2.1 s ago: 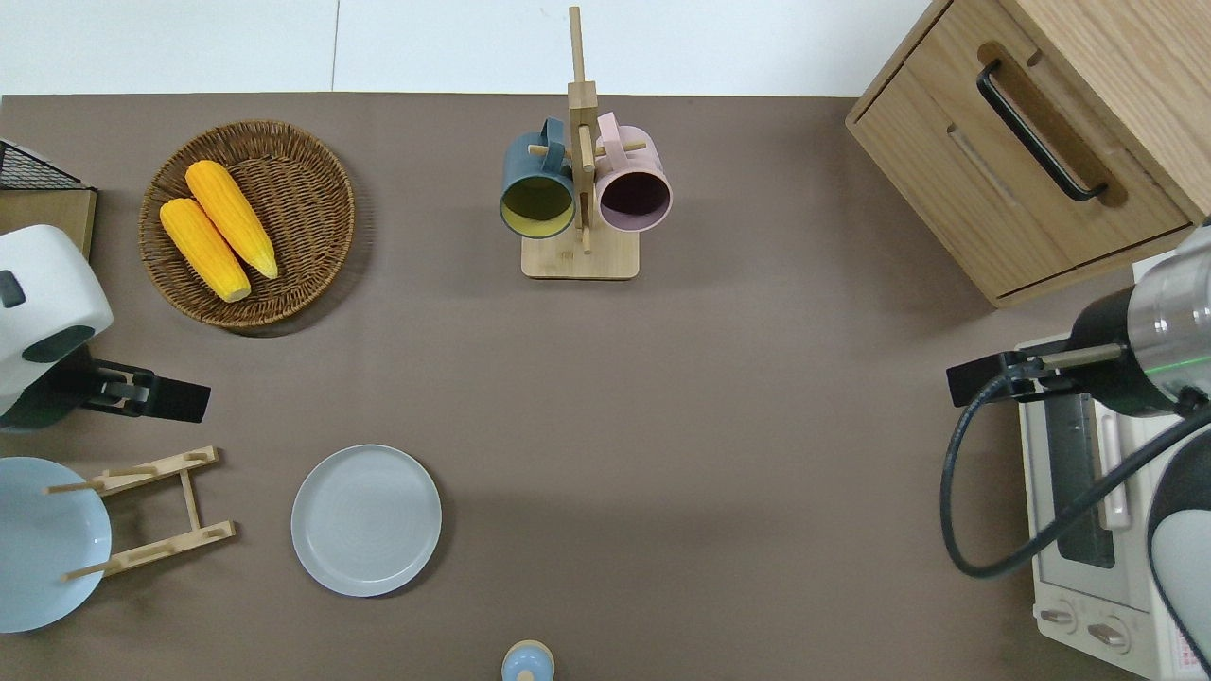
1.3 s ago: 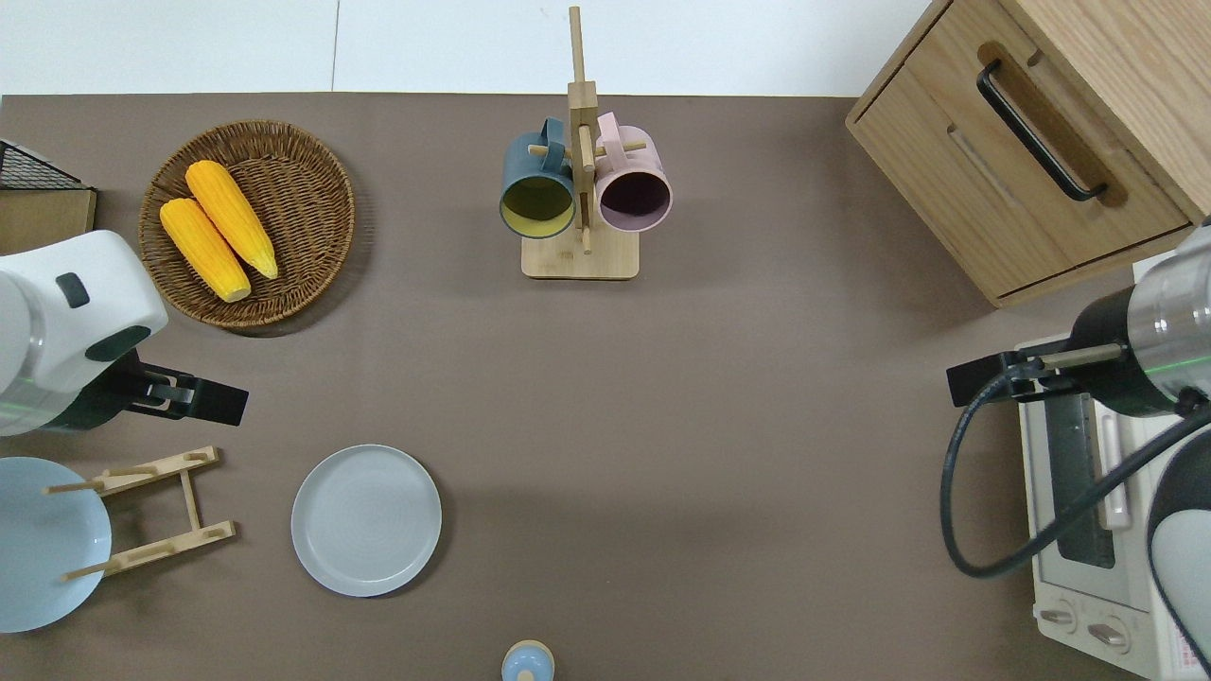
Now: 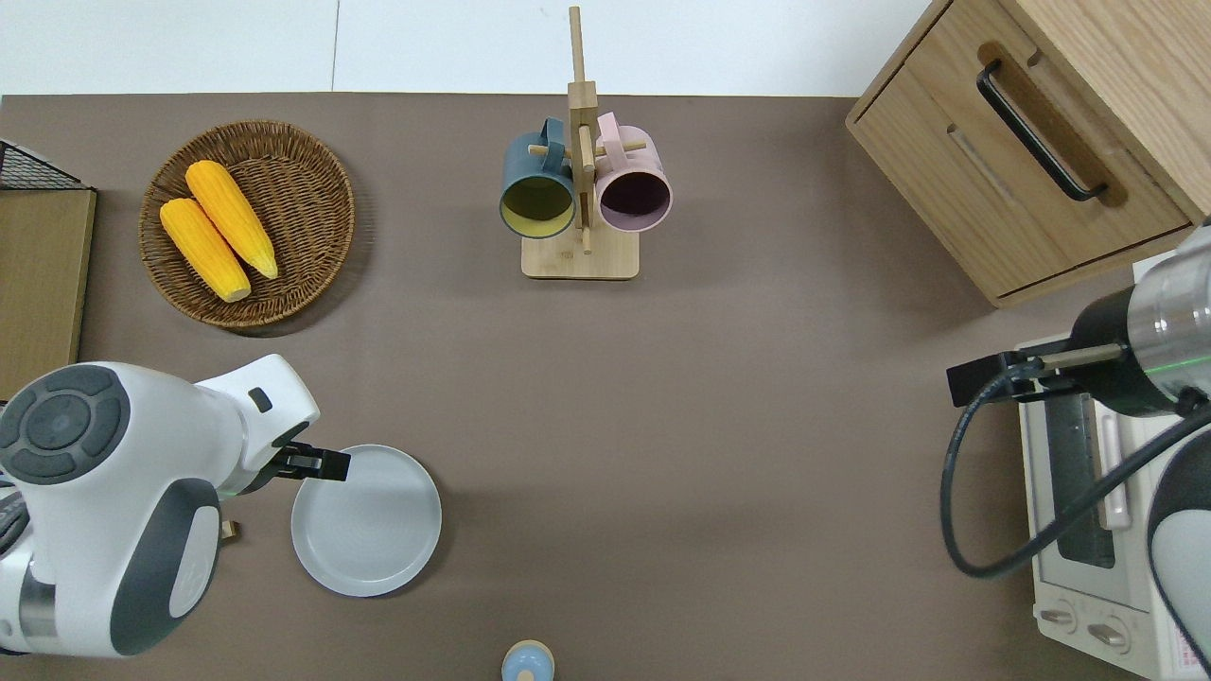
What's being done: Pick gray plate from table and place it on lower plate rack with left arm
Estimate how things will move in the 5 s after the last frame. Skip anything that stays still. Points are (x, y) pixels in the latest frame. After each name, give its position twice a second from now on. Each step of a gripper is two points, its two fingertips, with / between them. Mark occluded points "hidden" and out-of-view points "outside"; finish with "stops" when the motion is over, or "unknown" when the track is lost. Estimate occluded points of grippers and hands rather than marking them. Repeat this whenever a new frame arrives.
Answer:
gray plate: (367, 520) (367, 520) (367, 520) (367, 520) (379, 502) (387, 487) (385, 482) (376, 482) (368, 482) (348, 484) (299, 482)
robot's left gripper: (332, 467)/(251, 456) (336, 470)/(262, 458) (345, 474)/(276, 462) (356, 469)/(291, 458) (357, 470)/(301, 460) (337, 465)/(326, 463) (326, 467)/(319, 465) (318, 468)/(311, 467) (300, 471)/(294, 470) (271, 476)/(264, 475) (213, 473)/(206, 472)

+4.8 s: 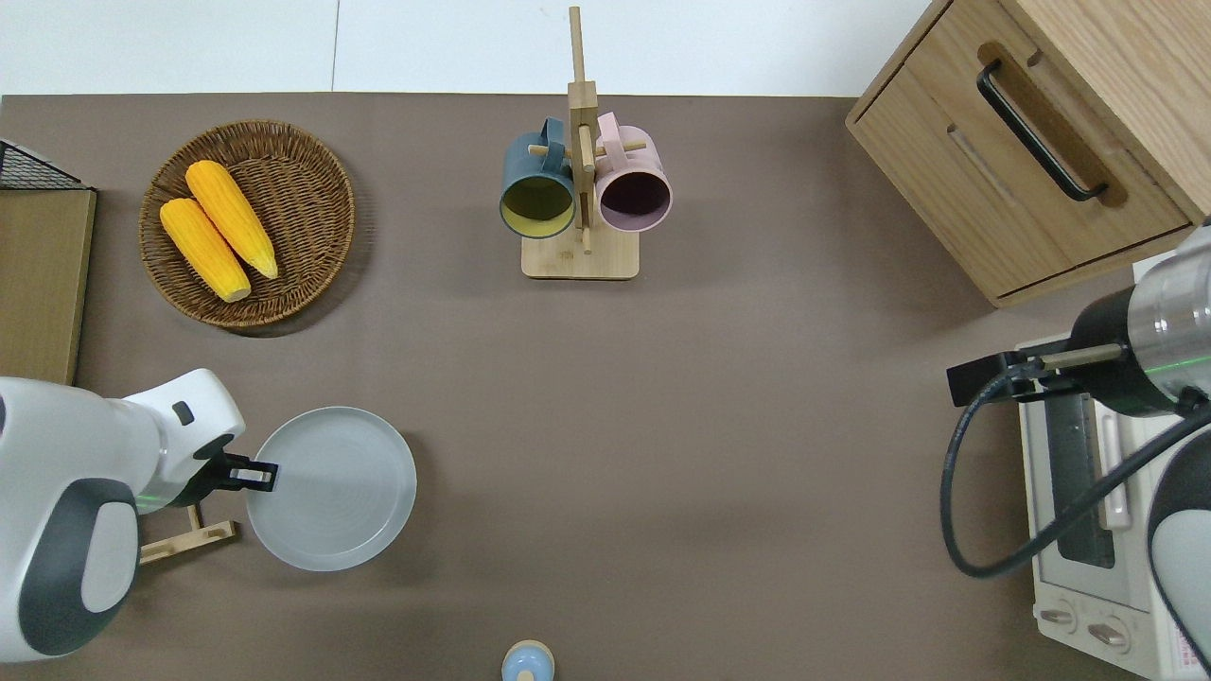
gray plate: (331, 488) (251, 474) (168, 465) (115, 466) (59, 486) (64, 499) (79, 507) hidden hidden hidden (119, 501)
robot's left gripper: (234, 477)/(227, 477) (163, 463)/(155, 462) (70, 455)/(61, 455) (12, 459)/(1, 459) outside outside outside (12, 519)/(0, 521) (14, 524)/(3, 526) (28, 522)/(17, 525) (54, 519)/(44, 521)

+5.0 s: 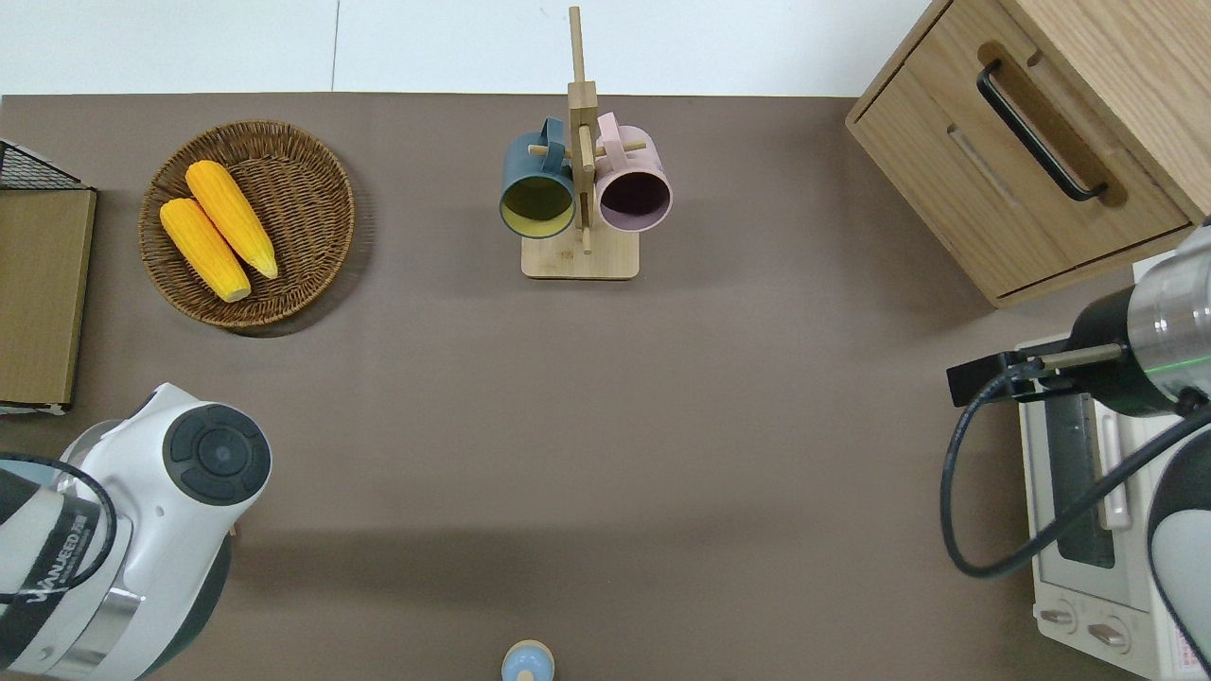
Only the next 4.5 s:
robot's left gripper: (54, 519)/(44, 521) (72, 522)/(62, 524) (102, 516)/(45, 529) (130, 505)/(25, 528) (187, 464)/(85, 493) (267, 424)/(167, 445) (295, 392)/(194, 402) (268, 385)/(167, 381) (255, 396)/(154, 393) (246, 398)/(145, 396)

